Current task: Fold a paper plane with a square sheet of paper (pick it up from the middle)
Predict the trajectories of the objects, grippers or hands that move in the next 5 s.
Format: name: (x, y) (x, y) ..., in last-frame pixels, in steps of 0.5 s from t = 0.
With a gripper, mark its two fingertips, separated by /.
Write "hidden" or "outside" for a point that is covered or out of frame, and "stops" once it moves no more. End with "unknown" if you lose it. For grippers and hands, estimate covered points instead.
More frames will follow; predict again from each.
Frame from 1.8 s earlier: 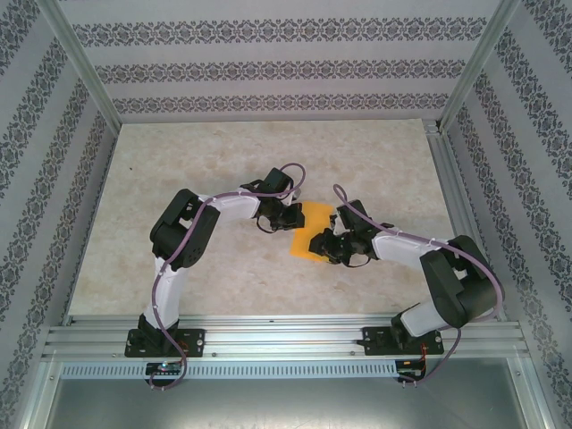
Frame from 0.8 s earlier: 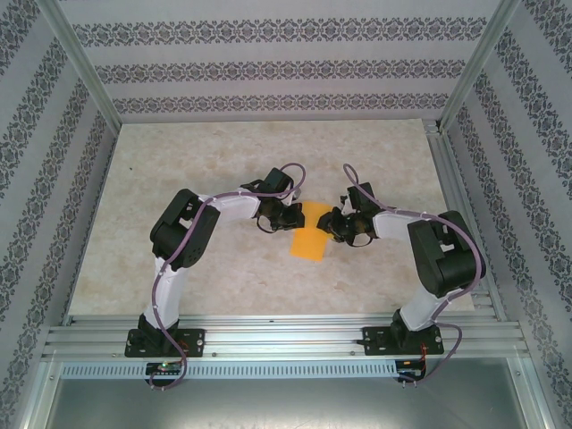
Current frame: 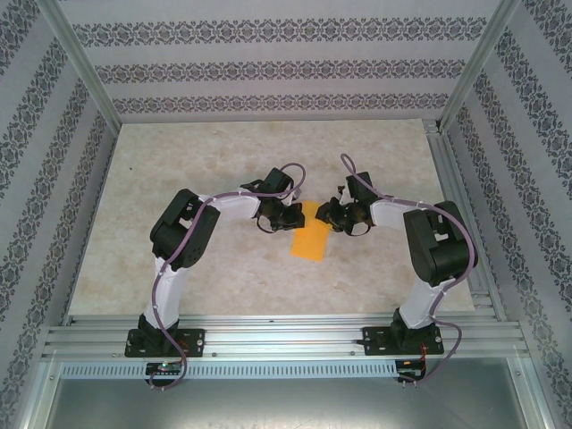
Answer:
orange folded paper sheet: (312, 231) (312, 231) (312, 231) (312, 231) (311, 231) (311, 231) (311, 231) (311, 229) (312, 227) (311, 224) (299, 218)
robot's left gripper: (302, 228)/(303, 228) (302, 228)/(303, 228) (302, 228)/(303, 228) (302, 228)/(303, 228) (295, 227)/(298, 227) (250, 212)/(256, 209) (241, 216)/(247, 212) stops
robot's right gripper: (315, 218)/(320, 222) (318, 208)/(323, 212) (321, 206)/(326, 210) (323, 204)/(329, 208) (325, 196)/(332, 200) (294, 242)/(304, 233) (301, 266)/(306, 251) (303, 266)/(306, 252) (305, 253)/(306, 248) (305, 247)/(305, 247) (293, 241)/(293, 241)

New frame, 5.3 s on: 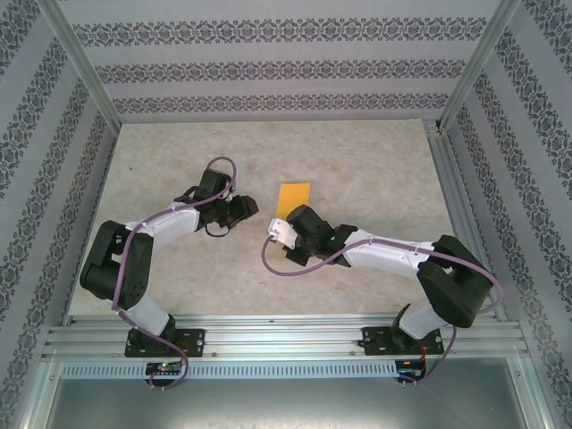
orange folded paper sheet: (290, 214) (290, 227) stops
robot's left gripper: (246, 218)/(256, 211) (277, 223)/(288, 214) (274, 222)/(286, 211) (270, 228)/(282, 216) (279, 227)/(282, 223) (281, 225)/(282, 224) (282, 224)/(282, 223) (280, 224)/(283, 221) (269, 218)/(281, 209) (279, 214)/(285, 210) (291, 223)/(295, 221)
robot's right gripper: (286, 244)/(286, 244) (289, 243)/(289, 243) (290, 243)/(290, 243) (290, 243)/(290, 243) (290, 243)/(290, 243) (285, 245)/(290, 237) (279, 240)/(284, 232) (283, 238)/(283, 238) (292, 232)/(292, 232) (300, 226)/(300, 226) (302, 230)/(302, 230)

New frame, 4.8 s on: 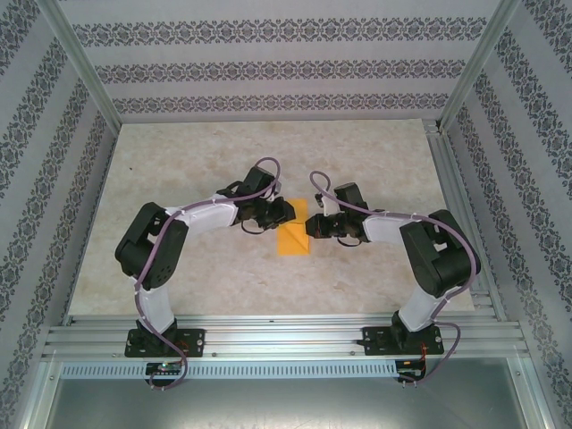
robot's left gripper: (290, 221)/(294, 219) (292, 225)/(295, 223) (294, 226)/(298, 225) (292, 231)/(295, 230) stops
robot's right gripper: (304, 229)/(304, 229) (301, 229)/(301, 229) (303, 229)/(303, 229) (303, 229)/(303, 229) (304, 230)/(304, 230) (305, 230)/(308, 230) (304, 221)/(304, 221) (297, 239)/(297, 239) (301, 245)/(301, 245) (303, 246)/(303, 246) (305, 237)/(308, 237)

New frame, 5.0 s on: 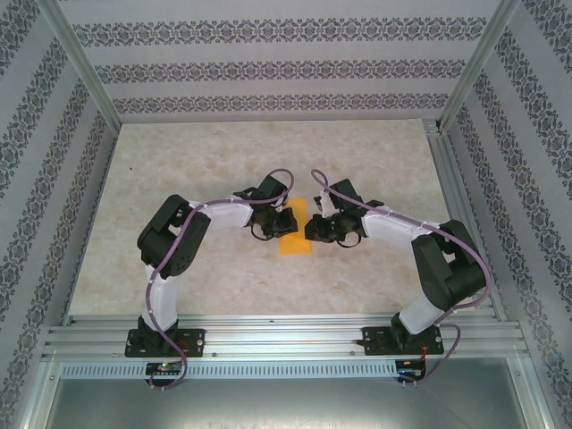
robot's left gripper: (293, 233)/(295, 232) (293, 233)/(295, 232) (293, 233)/(295, 232) (292, 233)/(295, 232) (294, 233)/(296, 232) (294, 232)/(296, 232) (295, 232)/(297, 231) (295, 231)/(298, 230) (297, 232)/(299, 231) (306, 234)/(307, 233) (304, 237)/(304, 237)
robot's right gripper: (305, 237)/(307, 237) (305, 240)/(305, 240) (301, 249)/(301, 249) (305, 248)/(305, 248) (309, 247)/(309, 247) (309, 246)/(309, 246) (311, 237)/(311, 237) (309, 244)/(309, 244) stops

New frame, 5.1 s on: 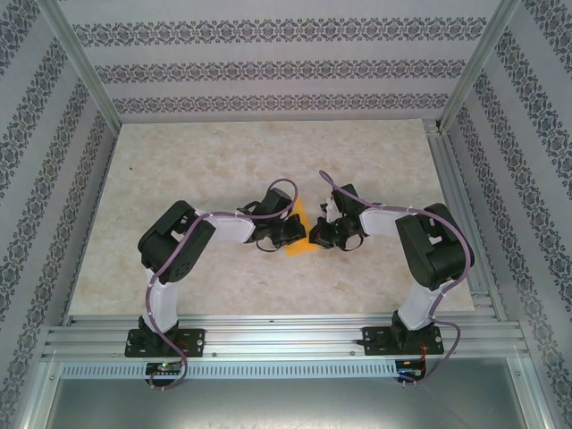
robot's left gripper: (303, 237)/(304, 237) (297, 233)/(298, 233) (288, 229)/(289, 228) (278, 223)/(279, 223) (271, 212)/(274, 210) (295, 225)/(296, 225) (291, 231)/(291, 230) stops
robot's right gripper: (309, 244)/(309, 244) (310, 243)/(310, 243) (309, 242)/(309, 242) (309, 242)/(309, 242) (309, 242)/(309, 242) (309, 242)/(309, 242) (308, 242)/(308, 242) (298, 236)/(298, 236) (297, 239)/(297, 239) (298, 239)/(298, 239) (305, 241)/(305, 241)

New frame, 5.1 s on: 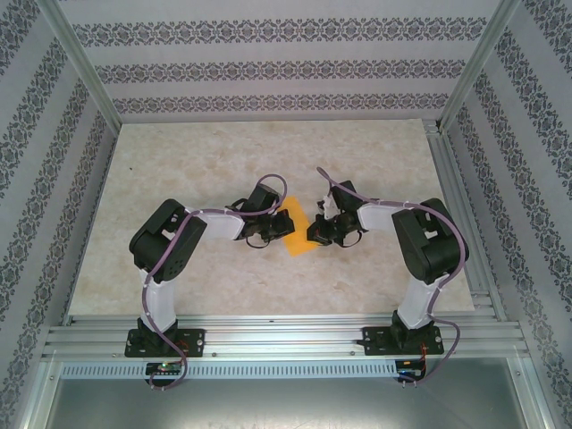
orange folded paper sheet: (294, 226) (295, 226) (295, 226) (295, 226) (295, 226) (294, 226) (294, 226) (294, 226) (294, 226) (293, 226) (311, 209)
robot's left gripper: (292, 231)/(292, 230) (293, 231)/(294, 230) (293, 231)/(294, 230) (292, 230)/(295, 229) (291, 227)/(294, 227) (288, 231)/(289, 230) (288, 231)/(289, 231) (288, 231)/(289, 231) (287, 231)/(288, 231) (287, 231)/(288, 231) (281, 214)/(286, 212)
robot's right gripper: (307, 241)/(307, 241) (315, 243)/(315, 243) (327, 246)/(327, 246) (315, 234)/(321, 237) (310, 237)/(317, 239) (311, 234)/(320, 236) (311, 235)/(317, 236) (306, 237)/(311, 239) (304, 231)/(310, 234) (307, 229)/(308, 229) (315, 221)/(315, 221)

